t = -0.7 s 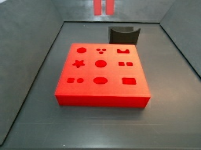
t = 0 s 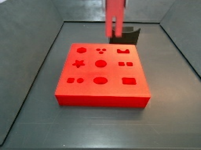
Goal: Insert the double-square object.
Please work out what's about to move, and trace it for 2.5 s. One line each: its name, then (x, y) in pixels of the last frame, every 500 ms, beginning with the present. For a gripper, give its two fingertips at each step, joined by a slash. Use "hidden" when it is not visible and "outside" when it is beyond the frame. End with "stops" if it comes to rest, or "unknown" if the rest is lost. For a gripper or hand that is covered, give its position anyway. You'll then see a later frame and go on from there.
red double-square peg: (115, 15) (124, 32) (131, 41) (131, 47) (128, 52) (129, 59)
gripper: (122, 6)/(106, 7) (132, 29)/(117, 29) (140, 37)/(125, 37) (139, 44)/(125, 44) (134, 49)/(121, 48) (135, 59)/(122, 58)

